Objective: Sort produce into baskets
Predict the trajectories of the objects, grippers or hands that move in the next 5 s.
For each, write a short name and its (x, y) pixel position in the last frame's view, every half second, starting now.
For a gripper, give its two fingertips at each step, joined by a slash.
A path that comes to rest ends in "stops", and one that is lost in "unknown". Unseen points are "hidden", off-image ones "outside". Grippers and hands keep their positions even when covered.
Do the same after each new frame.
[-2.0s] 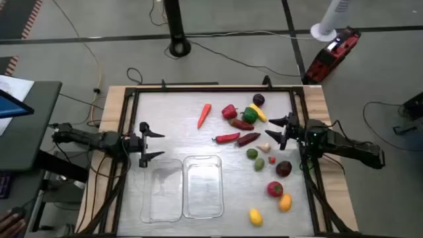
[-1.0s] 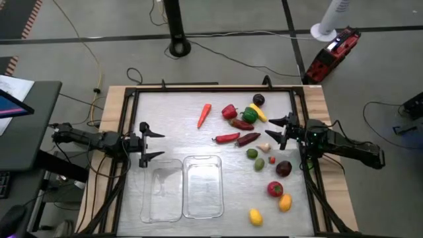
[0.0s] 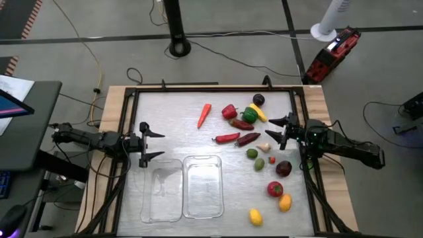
orange carrot: (204, 115) (204, 115) (204, 115) (204, 115) (204, 115) (204, 115) (204, 115) (204, 115) (204, 115) (203, 117) (200, 130)
robot's left gripper: (165, 138)/(165, 152) (165, 138)/(165, 152) (165, 138)/(164, 151) (164, 134)/(164, 147) (174, 127)/(176, 136) (191, 116)/(195, 124) (202, 113)/(206, 120) (201, 105)/(208, 115) (199, 114)/(205, 122) (200, 119)/(201, 121) (196, 127)/(197, 130)
robot's right gripper: (265, 131)/(268, 121) (265, 131)/(268, 121) (265, 131)/(268, 121) (271, 120)/(275, 108) (271, 119)/(273, 110) (265, 142)/(264, 131) (265, 132)/(266, 121) (265, 135)/(265, 124) (266, 135)/(265, 124) (266, 137)/(265, 125) (267, 138)/(265, 127)

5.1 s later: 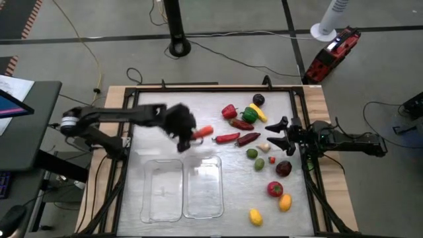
orange carrot: (200, 134) (202, 166) (205, 183) (203, 191) stops
bright red chili pepper: (227, 138) (227, 138) (227, 138) (227, 138) (227, 138) (227, 138) (226, 137) (226, 136) (221, 153) (214, 172) (207, 180)
robot's left gripper: (195, 136)/(195, 139) (197, 166)/(197, 170) (201, 172)/(202, 180) (214, 134)/(216, 144) (224, 130)/(226, 141) (222, 131)/(224, 142) (221, 131)/(222, 140) (219, 135)/(219, 138) (222, 148)/(222, 153) (202, 171)/(201, 176) (200, 173)/(199, 178)
robot's right gripper: (267, 139)/(265, 128) (267, 139)/(265, 128) (267, 138)/(265, 128) (266, 139)/(264, 128) (266, 139)/(265, 128) (265, 140)/(264, 129) (266, 140)/(264, 129) (266, 140)/(264, 129) (266, 139)/(265, 128) (263, 142)/(262, 131) (253, 146)/(254, 134)

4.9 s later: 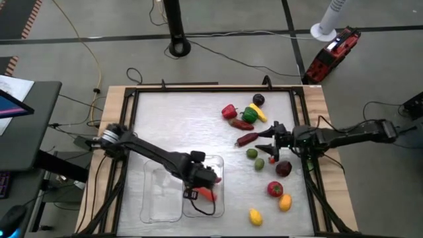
orange carrot: (203, 192) (203, 194) (204, 193) (204, 193) (204, 193) (204, 193) (204, 196) (205, 202) stops
red-green chili pepper: (241, 124) (241, 124) (241, 124) (239, 125) (236, 128) (226, 152) (210, 179) (205, 187) stops
robot's left gripper: (200, 174)/(199, 178) (199, 168)/(199, 179) (202, 164)/(202, 176) (193, 150)/(194, 162) (192, 146)/(193, 158) (191, 143)/(193, 156) (189, 138)/(190, 151) (192, 142)/(192, 155) stops
robot's right gripper: (254, 146)/(255, 134) (247, 140)/(252, 126) (242, 131)/(248, 120) (239, 131)/(244, 120) (240, 132)/(242, 127) (227, 156)/(227, 148) (208, 187)/(206, 176) (231, 176)/(231, 160) (248, 164)/(253, 151) (248, 158)/(253, 145) (249, 157)/(252, 147)

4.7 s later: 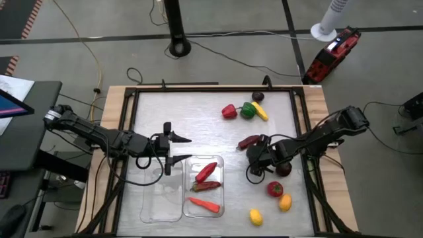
round green lime: hidden hidden hidden (179, 182) (173, 185) (167, 185) (164, 181) stops
yellow lemon: (256, 217) (256, 217) (256, 217) (256, 217) (256, 217) (256, 217) (256, 217) (256, 217) (255, 213) (240, 198) (204, 177)
robot's left gripper: (192, 142)/(192, 155) (191, 141)/(192, 154) (181, 148)/(179, 162) (178, 145)/(178, 159) (175, 150)/(174, 164) (176, 148)/(175, 162) (175, 145)/(176, 159) (175, 143)/(176, 157) stops
robot's right gripper: (248, 159)/(252, 147) (246, 158)/(249, 150) (224, 169)/(226, 158) (191, 187)/(189, 176) (178, 190)/(175, 175) (224, 194)/(223, 178) (249, 225)/(246, 206) (253, 228)/(252, 208) (254, 221)/(253, 206) (241, 202)/(241, 188) (199, 186)/(198, 171)

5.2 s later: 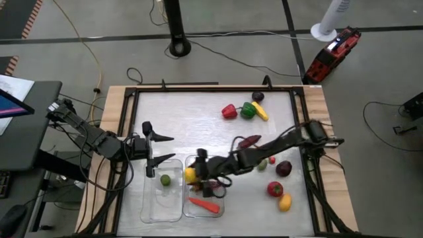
yellow lemon: (191, 175) (174, 183) (168, 196) (169, 196) (169, 196) (169, 196) (169, 196) (168, 196) stops
oval green fruit: (262, 164) (262, 164) hidden hidden hidden hidden hidden (208, 179) (189, 186) (178, 190) (178, 190)
robot's left gripper: (174, 140)/(176, 153) (166, 145)/(165, 160) (169, 143)/(169, 157) stops
robot's right gripper: (187, 186)/(185, 171) (174, 193)/(170, 175) (213, 176)/(213, 158) (251, 168)/(256, 154) (258, 167)/(264, 153) (261, 166)/(266, 155) (238, 174)/(242, 161) (192, 189)/(190, 174) (185, 186)/(182, 167) (231, 171)/(233, 155) (264, 163)/(271, 151)

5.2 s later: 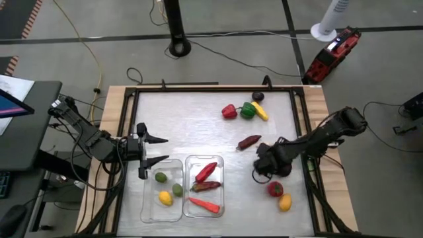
small red strawberry: hidden hidden hidden hidden hidden (221, 175) (192, 179) (175, 176) (171, 174) (168, 172) (167, 172)
robot's right gripper: (268, 162)/(275, 150) (271, 163)/(278, 152) (272, 162)/(277, 154) (272, 159)/(275, 155) (248, 169)/(250, 165) (223, 178)/(223, 172) (189, 185)/(189, 177) (184, 185)/(183, 172) (233, 191)/(233, 177) (272, 208)/(276, 190) (287, 211)/(295, 194)

